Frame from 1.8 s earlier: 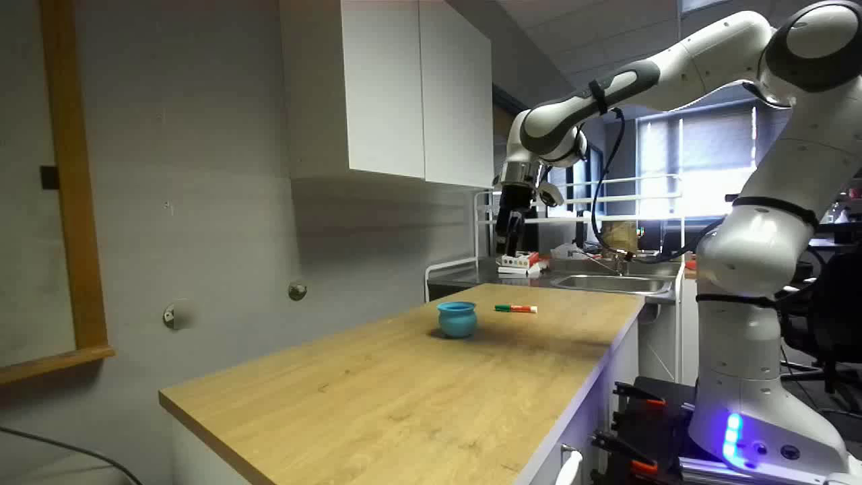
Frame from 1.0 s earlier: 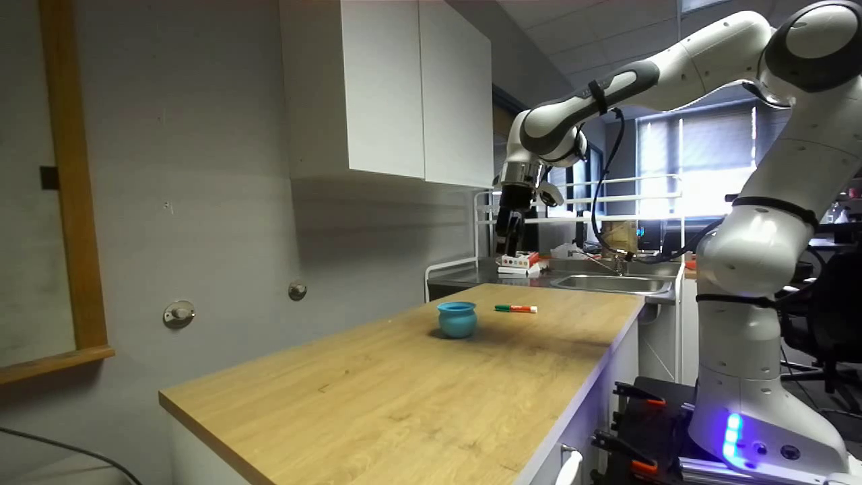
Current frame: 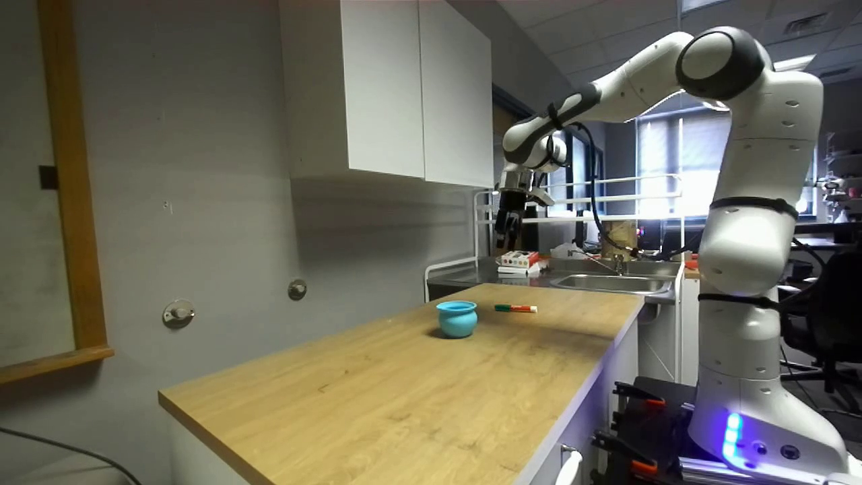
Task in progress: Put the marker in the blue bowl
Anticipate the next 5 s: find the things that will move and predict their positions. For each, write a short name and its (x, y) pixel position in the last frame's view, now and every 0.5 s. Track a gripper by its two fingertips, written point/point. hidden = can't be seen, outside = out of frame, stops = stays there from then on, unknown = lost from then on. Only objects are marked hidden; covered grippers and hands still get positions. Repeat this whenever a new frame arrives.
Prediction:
gripper: (511, 250)/(501, 249) (516, 265)/(507, 264) (510, 283)/(501, 283) (511, 296)/(501, 294) (515, 301)/(506, 299) (515, 303)/(504, 302) (515, 305)/(504, 305) (517, 306)/(506, 307) (518, 306)/(510, 309) (514, 306)/(512, 307) (502, 297)/(500, 298)

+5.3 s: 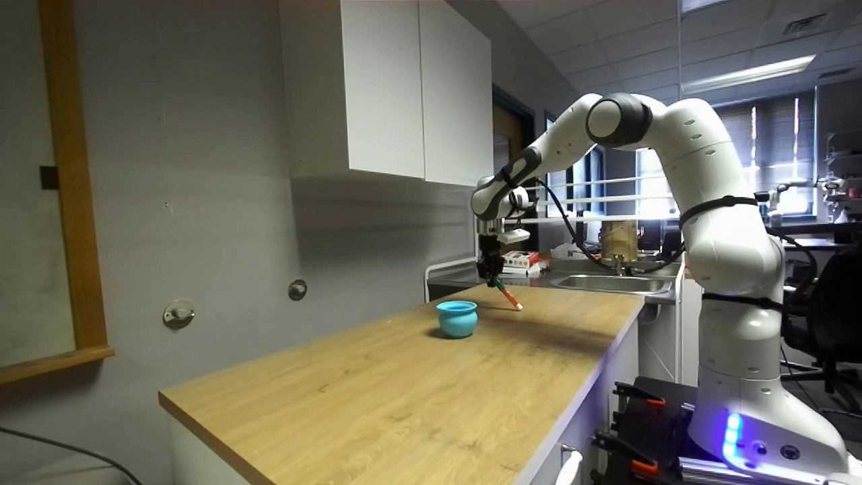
orange marker with green cap: (508, 294) (510, 311) (510, 315) (510, 315) (510, 315) (510, 315) (505, 310) (500, 304) (488, 295) (461, 276) (449, 269)
gripper: (493, 286)/(492, 287) (502, 286)/(492, 290) (518, 293)/(502, 298) (525, 294)/(511, 299) (525, 296)/(519, 305) (520, 306)/(518, 316) (521, 314)/(520, 320) (521, 314)/(520, 316) (497, 297)/(496, 299) (470, 282)/(467, 283) (455, 276)/(452, 277)

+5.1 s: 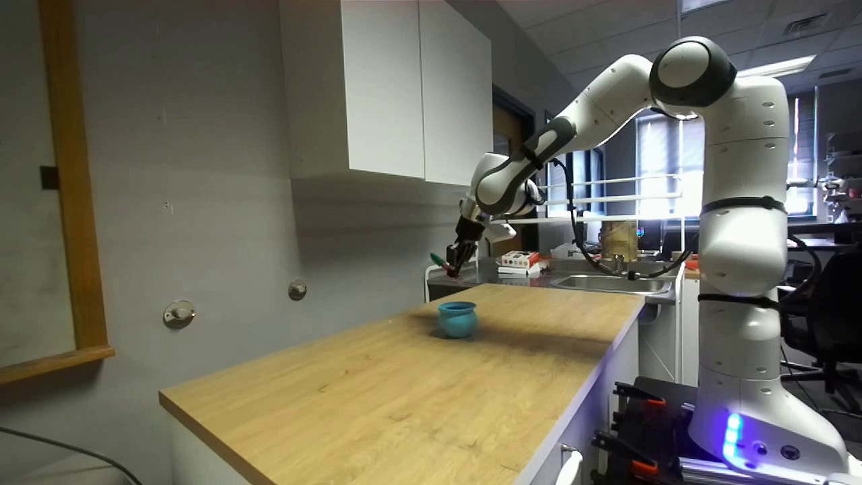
orange marker with green cap: (447, 268) (445, 268) (442, 284) (437, 290) (430, 287) (432, 284) (436, 283) (440, 281) (436, 283) (432, 299) (431, 305)
gripper: (454, 274)/(451, 275) (452, 271)/(449, 272) (451, 291)/(447, 293) (448, 302)/(445, 304) (438, 296)/(435, 298) (439, 293)/(436, 294) (445, 292)/(441, 294) (447, 288)/(443, 290) (444, 288)/(440, 291) (442, 306)/(438, 309) (445, 302)/(432, 313)

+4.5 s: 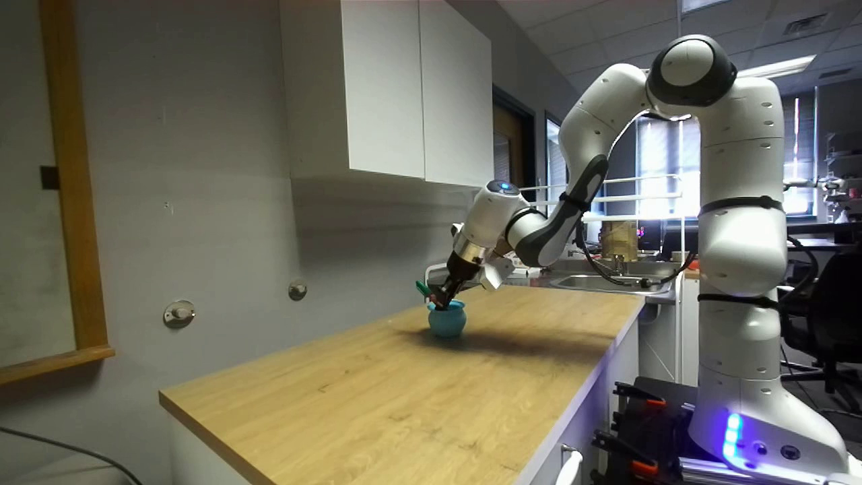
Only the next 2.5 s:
orange marker with green cap: (432, 299) (432, 305) (430, 303) (423, 307) (419, 319) (424, 317)
blue bowl: (447, 319) (445, 319) (441, 314) (434, 317) (429, 330) (431, 331)
gripper: (442, 305)/(438, 308) (445, 302)/(433, 313) (445, 292)/(428, 304) (443, 282)/(424, 289) stops

